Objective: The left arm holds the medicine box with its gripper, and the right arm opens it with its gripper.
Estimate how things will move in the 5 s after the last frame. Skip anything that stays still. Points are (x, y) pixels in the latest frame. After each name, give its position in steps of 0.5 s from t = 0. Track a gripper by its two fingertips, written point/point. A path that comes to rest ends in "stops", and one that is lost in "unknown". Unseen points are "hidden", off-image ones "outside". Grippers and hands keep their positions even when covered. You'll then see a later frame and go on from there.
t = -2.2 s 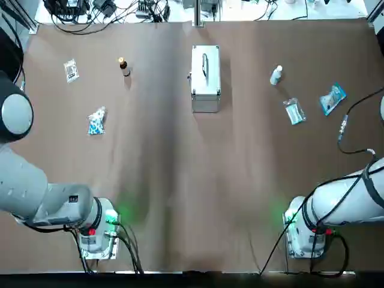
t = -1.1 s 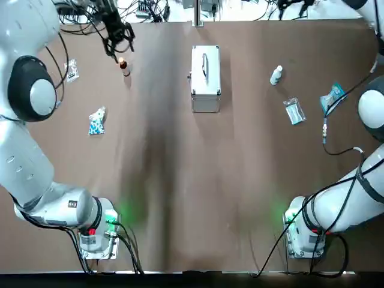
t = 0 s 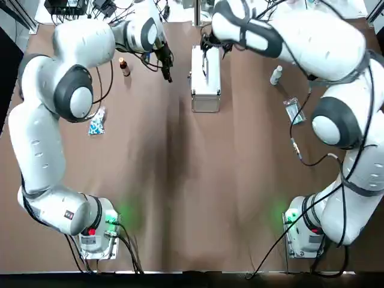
left gripper: (170, 82)/(172, 66) (181, 86)/(181, 70) (187, 88)/(187, 73) (189, 89)/(189, 75) (190, 85)/(190, 78) stops
right gripper: (204, 58)/(223, 58) (196, 65)/(214, 65) (199, 66)/(214, 66) (203, 66)/(209, 66) (207, 67)/(209, 67) (208, 67)/(210, 67) (207, 67)/(210, 67) (207, 67)/(210, 67) (210, 64)/(212, 65) (212, 62)/(215, 62) (219, 60)/(222, 60)

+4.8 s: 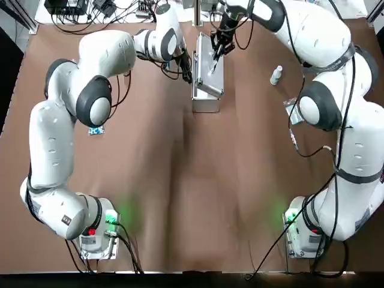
left gripper: (191, 83)/(191, 79) (191, 83)/(191, 79) (191, 83)/(191, 79) (191, 83)/(191, 79) (190, 85)/(190, 77) (189, 86)/(189, 73) (174, 79)/(177, 64) (144, 65)/(154, 52) (108, 47)/(124, 37) (84, 32)/(104, 27) (76, 24)/(96, 21)
right gripper: (214, 60)/(217, 61) (227, 59)/(229, 59) (232, 59)/(235, 60) (236, 60)/(238, 61) (238, 59)/(241, 61) (244, 56)/(248, 59) (263, 47)/(270, 51) (298, 22)/(314, 24) (324, 8)/(344, 7) (324, 6)/(346, 6) (329, 3)/(352, 2)

